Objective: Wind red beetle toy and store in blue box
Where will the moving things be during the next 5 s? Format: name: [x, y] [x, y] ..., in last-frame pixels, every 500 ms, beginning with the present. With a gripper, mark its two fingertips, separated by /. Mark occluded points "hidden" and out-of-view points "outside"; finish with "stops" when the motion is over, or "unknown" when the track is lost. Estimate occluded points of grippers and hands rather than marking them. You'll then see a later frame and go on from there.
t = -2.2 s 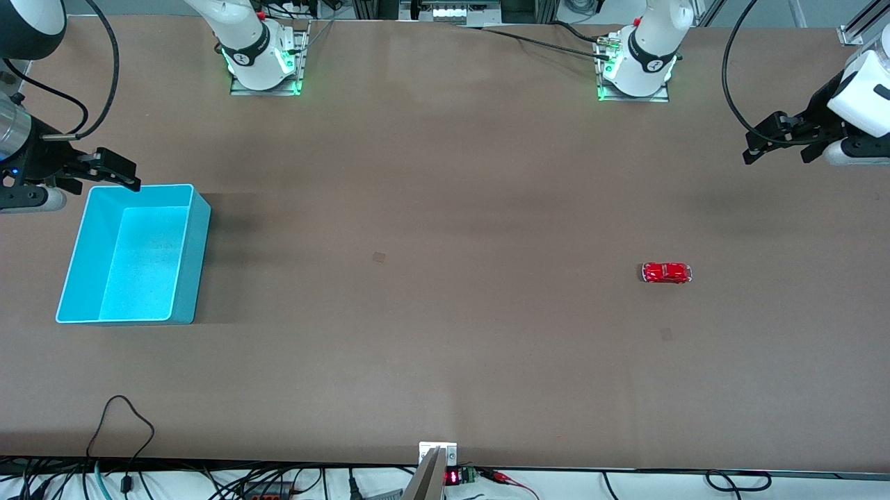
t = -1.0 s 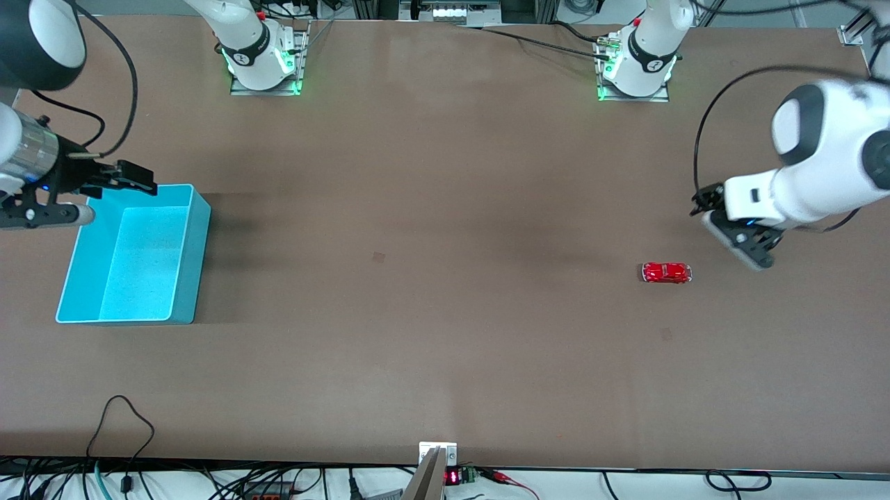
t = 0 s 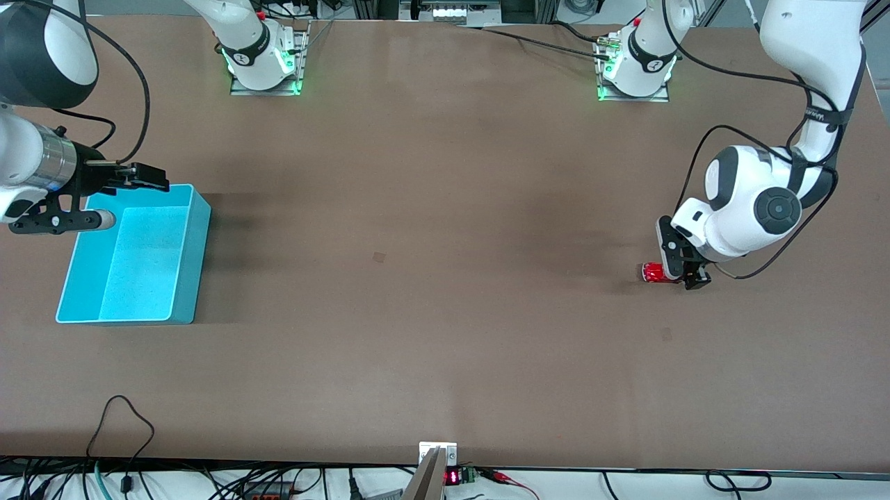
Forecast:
red beetle toy car: [666, 272] [666, 272] [666, 272] [666, 272] [672, 271] [679, 270] [697, 268] [735, 262] [700, 262] [590, 262] [441, 262]
robot's left gripper: [670, 242]/[678, 278] [673, 254]/[679, 290] [670, 257]/[675, 291] [667, 253]/[672, 284] [667, 263]/[670, 279] [670, 263]/[672, 279] [696, 261]/[699, 277] [741, 254]/[745, 270] [738, 237]/[740, 273] [725, 210]/[731, 255] [685, 237]/[714, 277]
robot's right gripper: [117, 190]/[165, 186] [121, 183]/[169, 179] [123, 183]/[171, 179] [124, 183]/[172, 178] [125, 183]/[172, 178] [125, 183]/[172, 178] [125, 183]/[172, 178] [124, 183]/[172, 178] [124, 183]/[172, 178] [125, 183]/[172, 178] [162, 190]/[206, 181]

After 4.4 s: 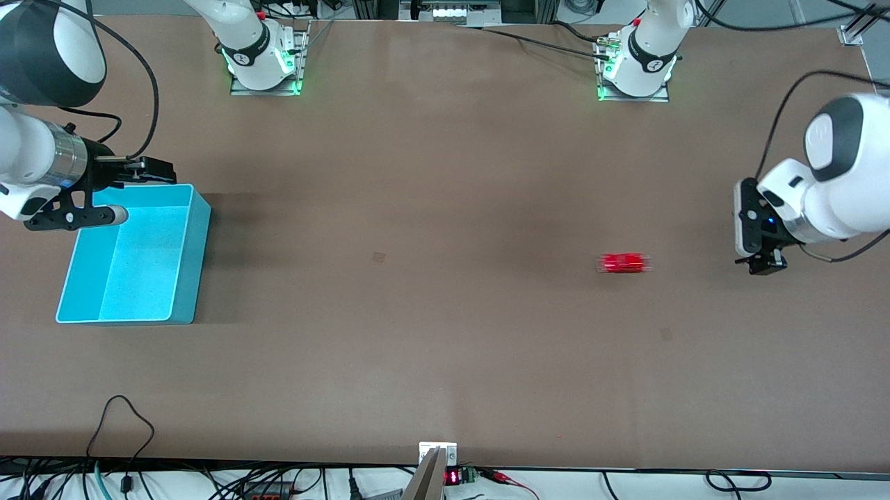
red beetle toy car: [624, 262] [475, 262] [326, 261] [239, 261] [239, 261] [239, 261] [227, 260] [180, 256] [152, 251] [152, 246] [153, 241]
robot's left gripper: [736, 216]/[738, 260] [686, 221]/[709, 263] [708, 255]/[751, 284] [751, 257]/[804, 262] [759, 226]/[813, 226] [756, 220]/[807, 219] [752, 198]/[804, 197] [753, 193]/[805, 192] [755, 191]/[809, 190] stops
robot's right gripper: [124, 183]/[172, 178] [151, 187]/[197, 179] [184, 193]/[223, 178] [208, 222]/[230, 190] [229, 259]/[239, 226] [239, 269]/[247, 239] [238, 272]/[243, 255] [201, 275]/[214, 259] [137, 253]/[155, 243] [125, 241]/[144, 240] [145, 244]/[163, 244]

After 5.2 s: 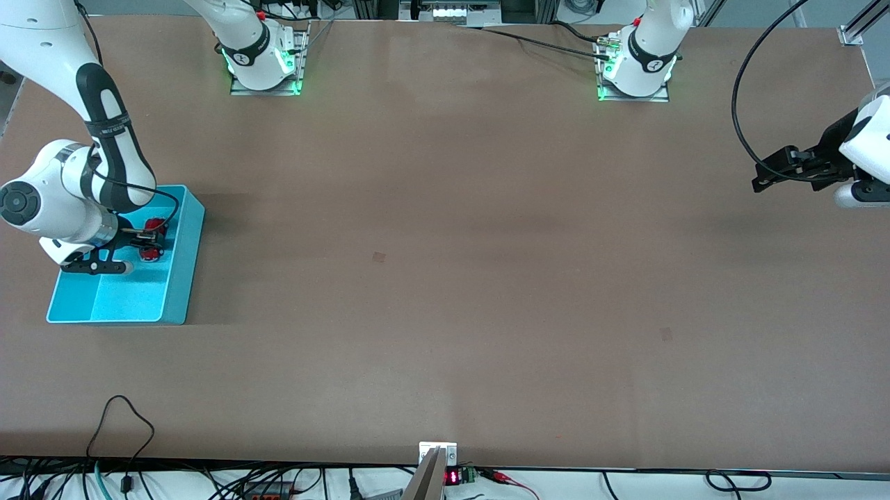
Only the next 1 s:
robot's right gripper: [140, 243]/[160, 244] [84, 249]/[127, 249] [58, 197]/[110, 194]

